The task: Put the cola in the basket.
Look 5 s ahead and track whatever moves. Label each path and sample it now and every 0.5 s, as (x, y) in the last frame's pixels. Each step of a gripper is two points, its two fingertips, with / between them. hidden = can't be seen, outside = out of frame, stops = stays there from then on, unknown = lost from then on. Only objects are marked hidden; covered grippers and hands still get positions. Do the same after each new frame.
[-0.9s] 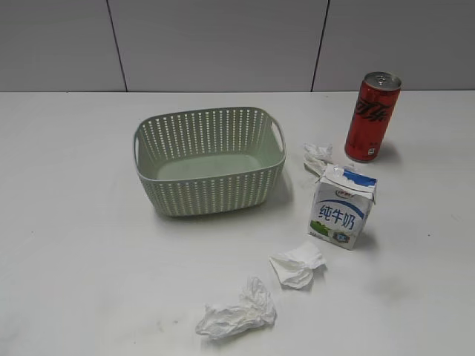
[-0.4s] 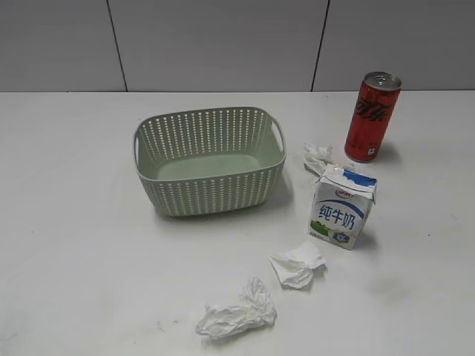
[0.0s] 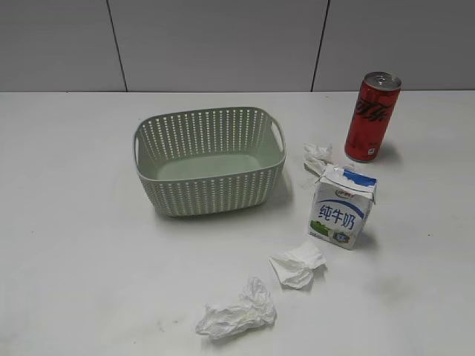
red cola can: (373, 116) (373, 116) (373, 116) (373, 116) (373, 116) (371, 117) (380, 95) (324, 56) (219, 72) (203, 134) (211, 142)
robot's right gripper: outside outside (425, 52)/outside (385, 63)/(430, 58) (357, 99)/(395, 93) (353, 116)/(383, 113) (362, 94)/(394, 91) (308, 40)/(343, 34) (182, 66)/(217, 55) (187, 138)/(215, 123) (198, 149)/(224, 131)

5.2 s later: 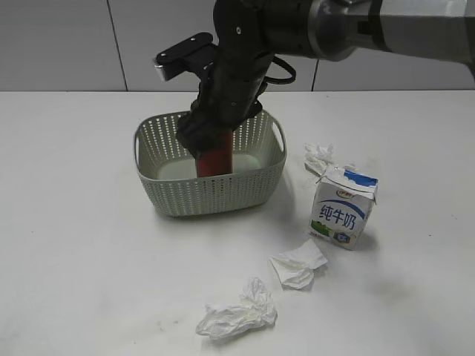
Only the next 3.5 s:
robot's right gripper: (195, 153)/(226, 132) (189, 106)/(225, 85) (269, 32)/(309, 19) (412, 35)/(455, 30) outside outside outside outside

